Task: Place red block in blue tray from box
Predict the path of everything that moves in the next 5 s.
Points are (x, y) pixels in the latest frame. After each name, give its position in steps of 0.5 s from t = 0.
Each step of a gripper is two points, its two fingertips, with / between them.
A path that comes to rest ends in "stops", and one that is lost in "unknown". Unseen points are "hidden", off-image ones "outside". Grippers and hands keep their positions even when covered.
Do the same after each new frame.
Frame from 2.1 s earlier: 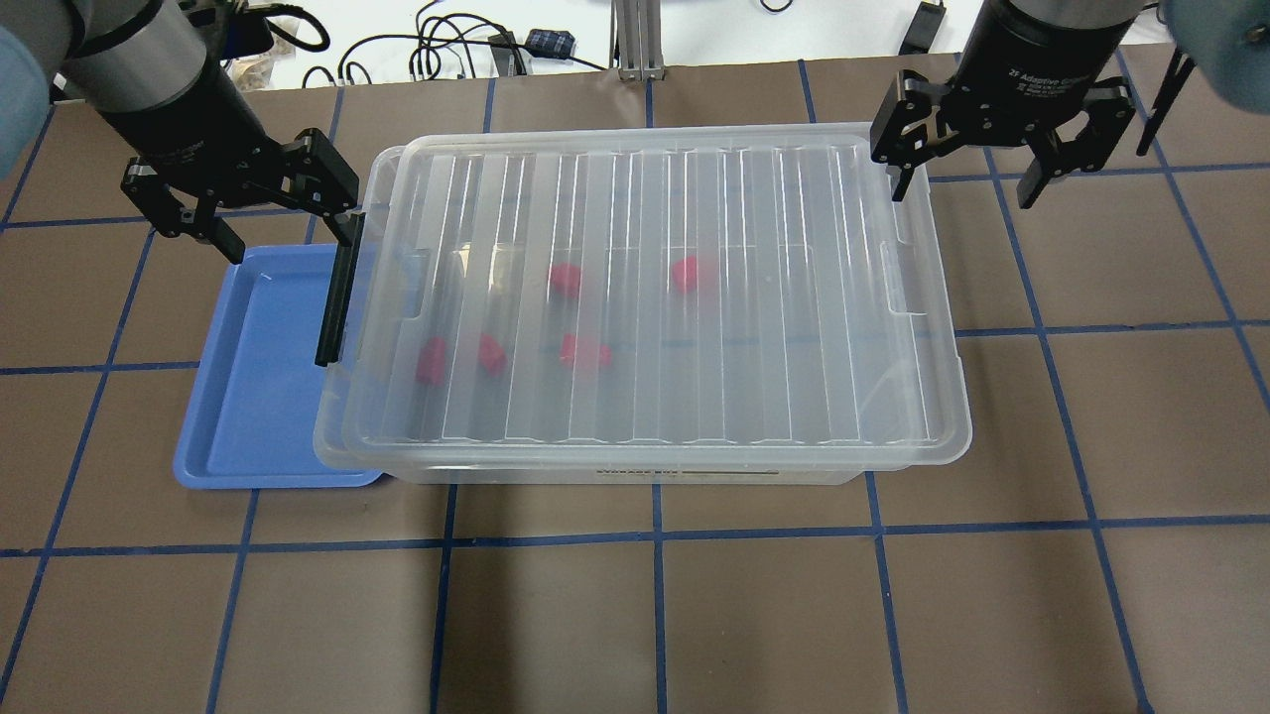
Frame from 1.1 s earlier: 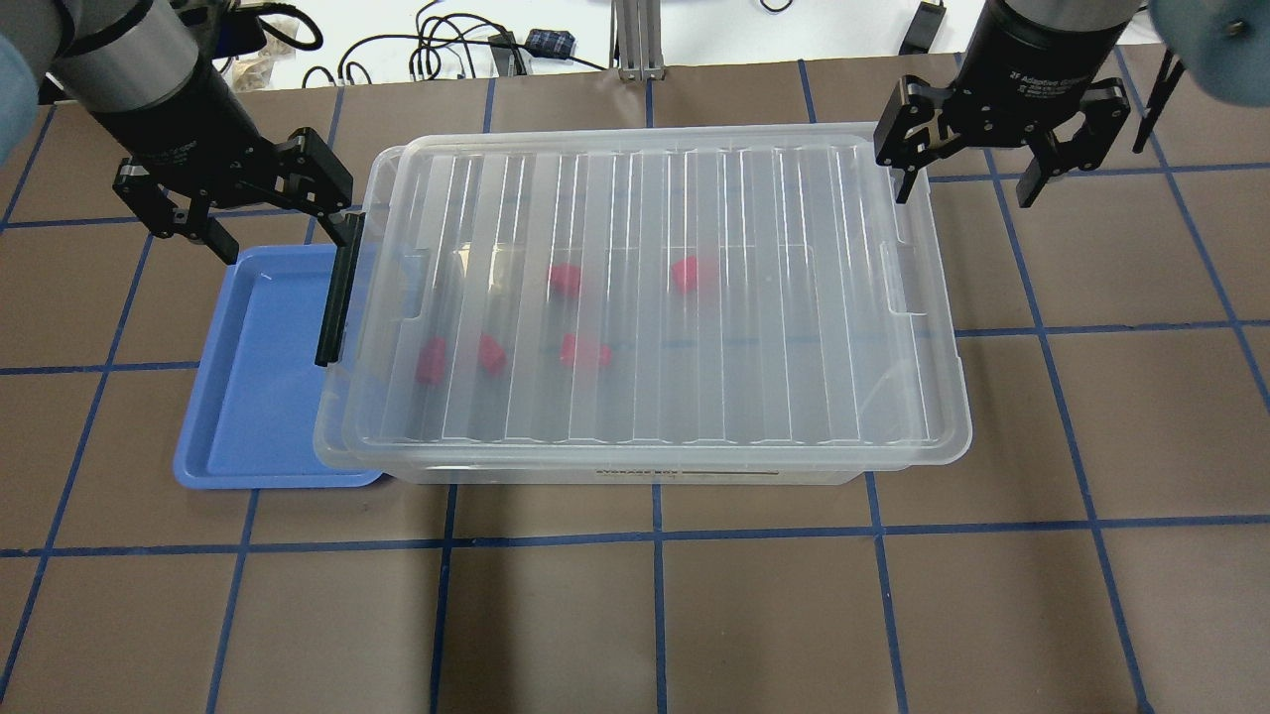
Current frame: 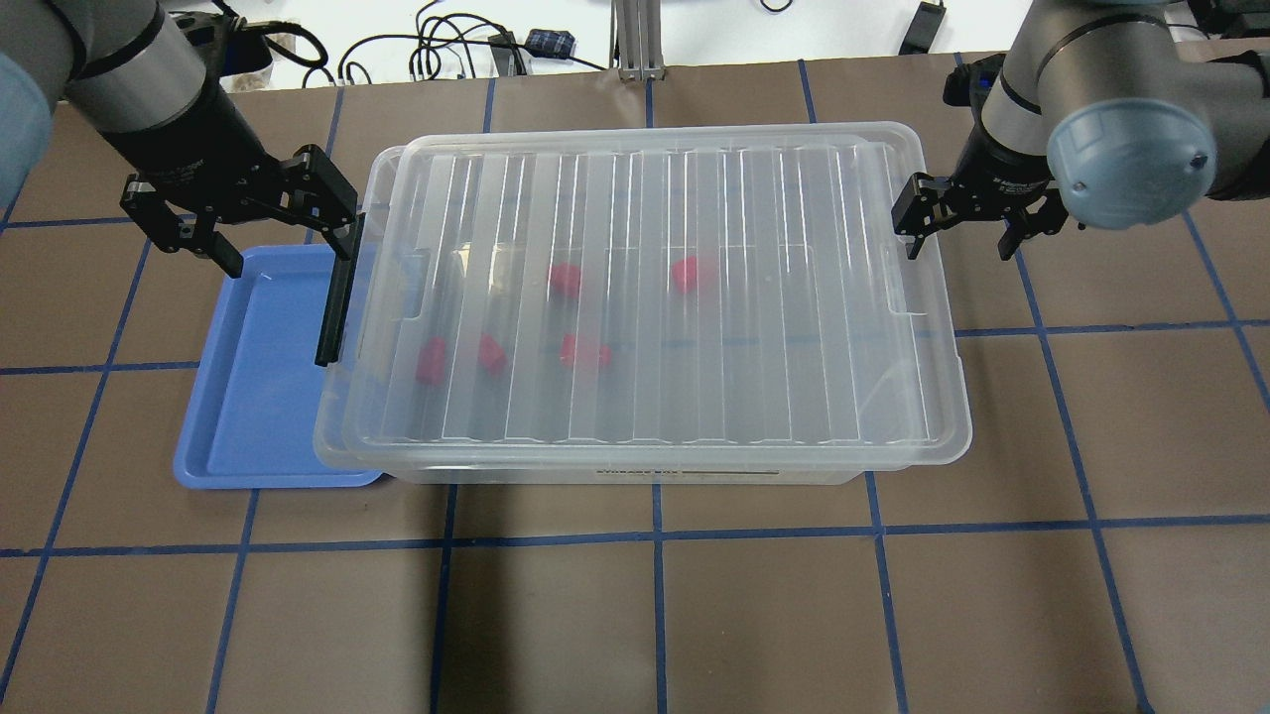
clear plastic box lid: (657, 290) (680, 290) (714, 290) (754, 288) (790, 289) (830, 292) (855, 293) (868, 294) stops
robot's left gripper: (245, 270)/(345, 253) (246, 270)/(345, 254) (246, 271)/(345, 254) (245, 269)/(344, 252) (241, 248)/(338, 230) (258, 254)/(351, 227) (330, 268)/(417, 239) (396, 312)/(465, 285) (426, 354)/(482, 332) (450, 370)/(499, 349) (463, 375)/(509, 354)
robot's right gripper: (914, 251)/(1000, 252) (937, 255)/(1021, 254) (967, 254)/(1050, 250) (1010, 251)/(1094, 246) (1047, 249)/(1132, 244) (1094, 254)/(1179, 250) (1126, 259)/(1212, 255) (1133, 258)/(1219, 253) (1138, 254)/(1226, 248) (1144, 250)/(1232, 244) (1186, 212)/outside

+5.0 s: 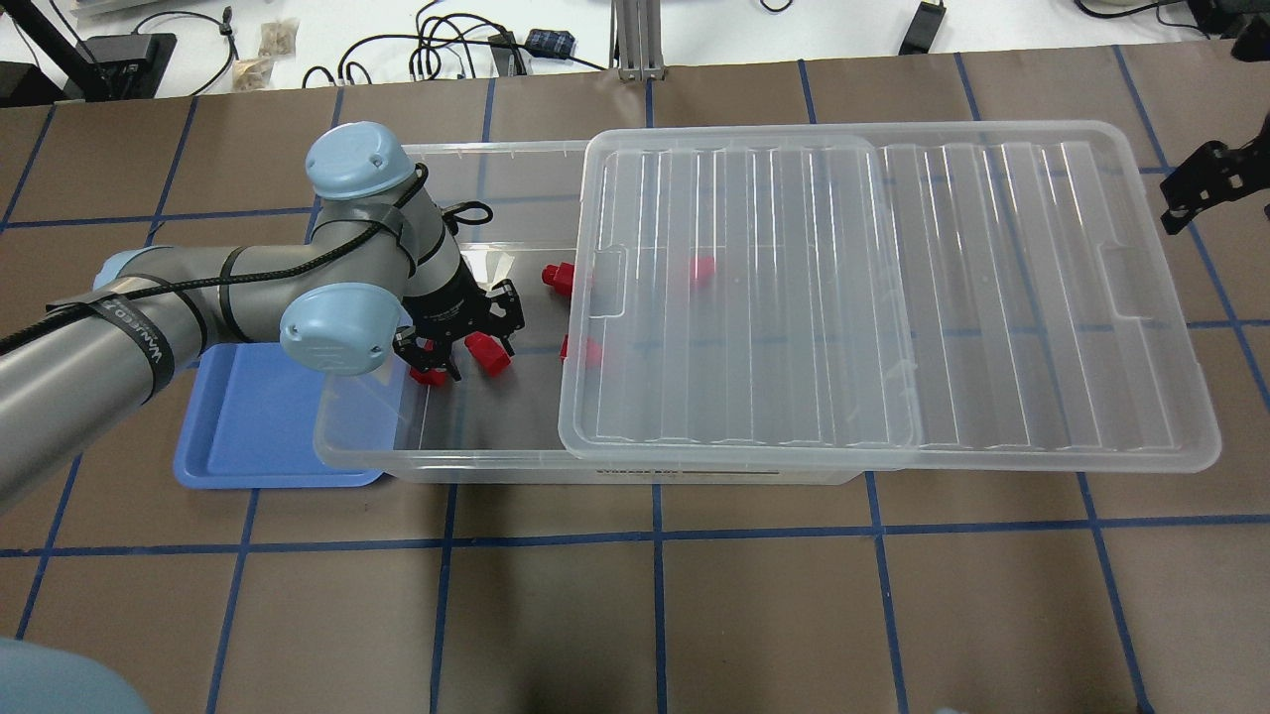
red block: (486, 353) (486, 353) (485, 354) (485, 353) (486, 350) (484, 346) (484, 345) (484, 345) (484, 345) (483, 332) (479, 304)
robot's left gripper: (463, 376)/(509, 354) (471, 383)/(516, 362) (474, 387)/(516, 368) (497, 378)/(497, 378) (494, 369)/(494, 369) (471, 374)/(515, 347) (467, 377)/(516, 337) (468, 379)/(514, 338) (472, 380)/(514, 342) (487, 359)/(501, 346) (489, 329)/(504, 316)
robot's right gripper: (1189, 209)/outside (1208, 168)/outside (1007, 156)/(1125, 157) (901, 164)/(1016, 170) stops

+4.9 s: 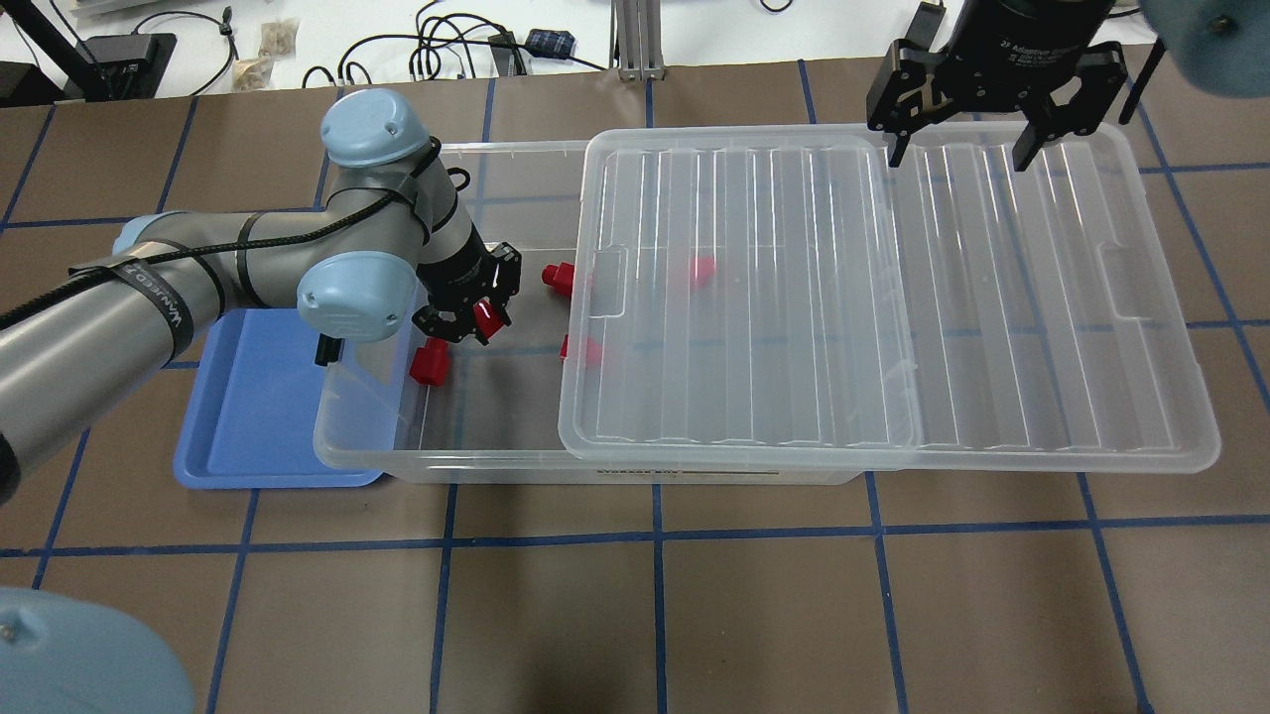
red block: (482, 315) (471, 267) (401, 234) (303, 245) (218, 291) (237, 318) (269, 333) (287, 341) stops
robot's left gripper: (487, 338)/(502, 325) (489, 294)/(507, 281) (384, 250)/(408, 241) (208, 260)/(233, 254) (187, 310)/(209, 305) (232, 341)/(251, 337) (269, 351)/(287, 347) (280, 359)/(296, 355) (269, 363)/(308, 354) (203, 318)/(270, 308) (152, 255)/(237, 245)
robot's right gripper: (898, 157)/(1012, 162) (898, 156)/(1012, 161) (898, 154)/(1013, 158) (897, 156)/(1011, 160) (897, 157)/(1010, 162) (896, 158)/(1009, 163) (894, 159)/(1006, 164) (893, 155)/(1006, 160) (894, 152)/(1006, 157) (991, 140)/(1103, 143) (1131, 195)/(1236, 198)

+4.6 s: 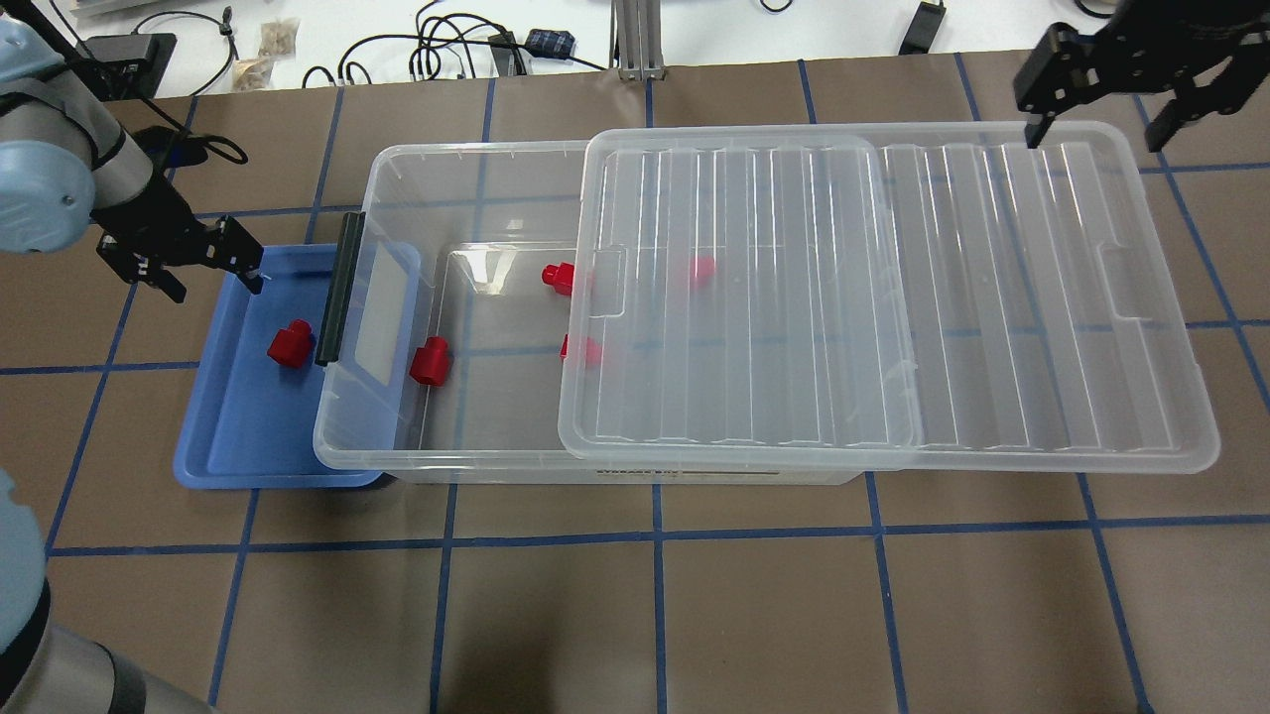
clear plastic box lid: (871, 294) (871, 294) (871, 294) (871, 294) (868, 294) (854, 293) (816, 290) (768, 290) (720, 290) (674, 290) (649, 290)
robot's left gripper: (189, 303)/(260, 294) (145, 247)/(234, 236) (210, 227)/(307, 226) (253, 261)/(347, 260) (253, 270)/(348, 269) stops
robot's right gripper: (1029, 141)/(1140, 144) (1142, 209)/(1246, 211) (1184, 267)/outside (1203, 299)/outside (1187, 308)/outside (1160, 299)/(1248, 296) (1118, 290)/(1202, 285) (1077, 286)/(1160, 279) (1018, 282)/(1100, 275) (964, 281)/(1047, 276) (942, 279)/(1026, 275)

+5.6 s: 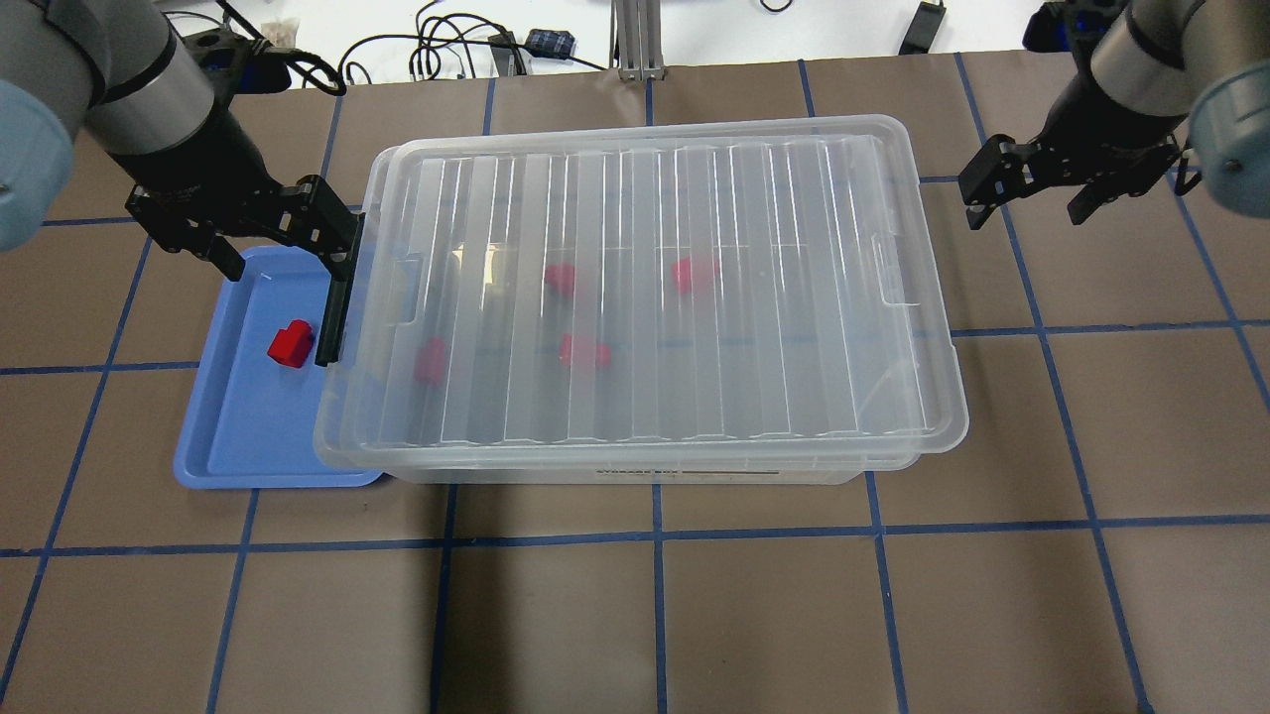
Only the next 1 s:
robot's right gripper: (973, 220)/(1067, 216) (921, 199)/(1029, 201) (854, 207)/(965, 212)

